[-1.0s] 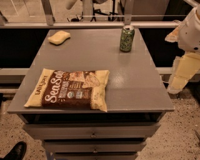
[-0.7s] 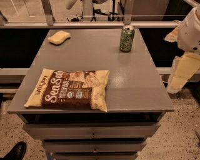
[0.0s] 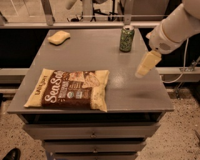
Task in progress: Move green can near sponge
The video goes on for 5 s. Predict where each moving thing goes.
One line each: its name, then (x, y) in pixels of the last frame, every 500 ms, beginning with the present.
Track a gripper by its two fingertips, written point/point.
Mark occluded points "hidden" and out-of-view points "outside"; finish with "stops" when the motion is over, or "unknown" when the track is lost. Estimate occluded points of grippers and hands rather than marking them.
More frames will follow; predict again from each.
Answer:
green soda can: (127, 39) (127, 39) (127, 39) (127, 39) (127, 39) (124, 35) (119, 32) (113, 29) (103, 28) (89, 29) (78, 29)
robot gripper: (138, 75)/(147, 36) (126, 63)/(139, 32) (122, 55)/(136, 30) (120, 49)/(132, 30) (121, 42)/(128, 31) (120, 35)/(125, 27) (116, 31)/(120, 24) (111, 29)/(114, 22) (101, 27)/(104, 21) (87, 28)/(90, 22) (75, 28)/(79, 22)

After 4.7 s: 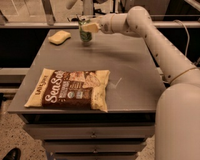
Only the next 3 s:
green soda can: (85, 29) (74, 30) (67, 31) (66, 34) stops
robot gripper: (82, 28)/(86, 22) (71, 28)/(75, 22) (64, 29)/(67, 23) (63, 31)/(67, 26) (68, 33)/(74, 24) (76, 34)/(85, 21) (84, 35)/(97, 18)

